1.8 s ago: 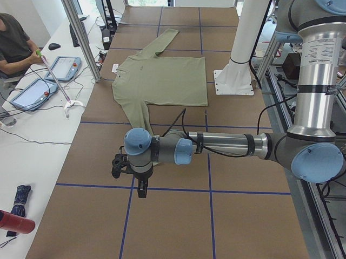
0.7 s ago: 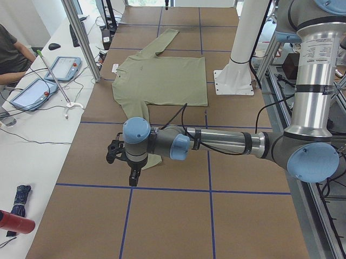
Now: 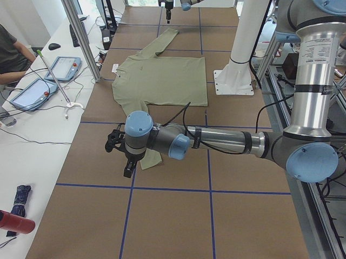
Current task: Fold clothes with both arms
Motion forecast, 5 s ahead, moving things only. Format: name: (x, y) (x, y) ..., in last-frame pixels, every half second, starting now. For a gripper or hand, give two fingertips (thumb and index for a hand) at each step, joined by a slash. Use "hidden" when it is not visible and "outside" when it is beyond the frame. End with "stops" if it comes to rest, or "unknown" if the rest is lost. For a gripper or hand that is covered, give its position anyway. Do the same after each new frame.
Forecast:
robot's right gripper: (168, 24)/(167, 20) (172, 30)/(171, 25) (174, 32)/(173, 27) (174, 32)/(173, 28) (174, 33)/(174, 30) (174, 32)/(174, 30) (172, 31)/(172, 31) (167, 29)/(167, 28) (154, 30)/(154, 29) (142, 44)/(142, 44) (142, 63)/(141, 63)

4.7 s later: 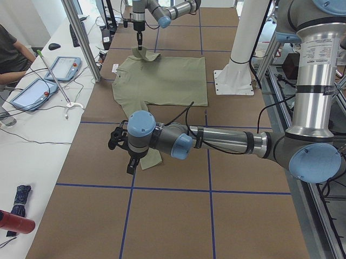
robot's left gripper: (133, 170)/(140, 152) (133, 171)/(140, 153) (133, 172)/(140, 154) (132, 171)/(140, 153) (132, 173)/(140, 155) (131, 173)/(136, 155) (142, 166)/(143, 150) (152, 165)/(150, 151) (153, 170)/(151, 156) (155, 170)/(152, 157) (154, 168)/(152, 159)
robot's right gripper: (140, 50)/(140, 50) (143, 68)/(143, 68) (147, 77)/(147, 76) (150, 83)/(148, 81) (153, 86)/(150, 81) (152, 81)/(151, 74) (152, 63)/(152, 56) (154, 44)/(153, 38) (156, 36)/(155, 30) stops

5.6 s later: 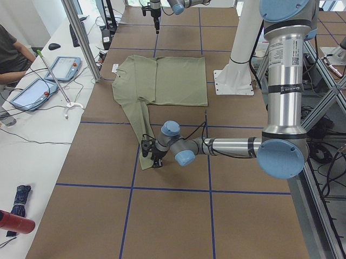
olive green long-sleeve shirt: (155, 90) (155, 90) (155, 90) (155, 89) (156, 86) (157, 84) (159, 81) stops
robot's left gripper: (154, 167)/(152, 159) (153, 165)/(152, 161) (153, 160)/(152, 160) (147, 141)/(146, 141) (135, 103)/(135, 102) (137, 67)/(136, 66) (153, 44)/(153, 43) (162, 48)/(161, 48) (170, 51)/(169, 50) (170, 59)/(167, 50) (168, 66)/(166, 57)
robot's right gripper: (158, 34)/(156, 29) (158, 34)/(156, 29) (158, 34)/(156, 28) (162, 32)/(161, 26) (168, 29)/(167, 23) (170, 27)/(169, 21) (172, 25)/(170, 20) (172, 25)/(170, 20) (171, 25)/(170, 20) (170, 25)/(169, 21) (170, 28)/(170, 24)

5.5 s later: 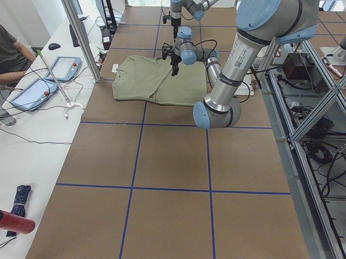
robot's left gripper: (173, 77)/(172, 67) (178, 87)/(178, 76) (178, 87)/(179, 76) (179, 87)/(179, 76) (179, 87)/(179, 76) (179, 87)/(179, 76) (179, 87)/(179, 77) (190, 95)/(189, 85) (206, 104)/(203, 95) (207, 108)/(204, 100) (207, 106)/(204, 99)
robot's right gripper: (177, 45)/(177, 40) (193, 58)/(193, 53) (201, 62)/(202, 56) (203, 63)/(203, 57) (203, 63)/(203, 58) (203, 61)/(203, 60) (203, 60)/(203, 60) (202, 59)/(202, 59) (201, 58)/(201, 58) stops

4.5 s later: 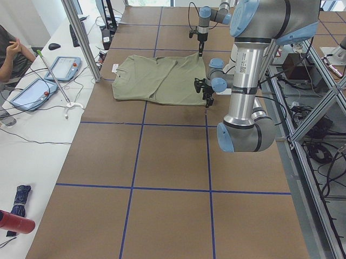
olive green long-sleeve shirt: (160, 80) (160, 80) (160, 80) (160, 80) (160, 80) (164, 79) (169, 78) (175, 78) (168, 79) (162, 79) (160, 80)
human hand: (10, 42)/(17, 39) (9, 40)/(14, 39) (7, 39)/(10, 39) (3, 39)/(7, 38) (0, 39)/(3, 38) (1, 39)/(3, 38) (2, 38)/(4, 37) (3, 38)/(6, 35) (5, 40)/(9, 37) stops
robot's left gripper: (207, 108)/(204, 100) (206, 106)/(204, 99) (207, 107)/(205, 101) (206, 105)/(205, 103) (206, 99)/(206, 99) (210, 93)/(210, 92) (225, 86)/(225, 85) (222, 81)/(222, 81) (200, 77)/(200, 76) (178, 78)/(177, 77) (159, 84)/(159, 84)
robot's right gripper: (200, 57)/(200, 57) (200, 57)/(200, 57) (200, 57)/(200, 56) (199, 56)/(199, 56) (198, 56)/(198, 56) (203, 51)/(203, 51) (216, 45)/(216, 45) (209, 42)/(209, 42) (190, 40)/(190, 40) (173, 40)/(173, 40) (160, 46)/(160, 46)

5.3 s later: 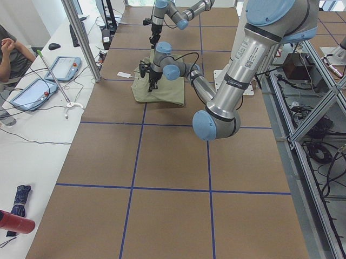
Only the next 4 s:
human hand: (3, 42)/(7, 39) (7, 41)/(12, 38) (11, 41)/(16, 37) (12, 41)/(18, 38) (13, 42)/(19, 39) (13, 42)/(19, 39) outside outside outside
robot's left gripper: (151, 91)/(151, 91) (142, 96)/(142, 95) (138, 98)/(138, 98) (138, 96)/(138, 96) (137, 96)/(137, 96) (137, 94)/(137, 94) (137, 96)/(136, 90) (139, 94)/(137, 84) (140, 92)/(138, 82)
robot's right gripper: (153, 49)/(153, 49) (147, 52)/(147, 52) (145, 54)/(146, 53) (145, 53)/(145, 53) (144, 53)/(144, 52) (145, 54)/(145, 54) (144, 54)/(148, 52) (156, 55)/(161, 52) (171, 55)/(174, 52)

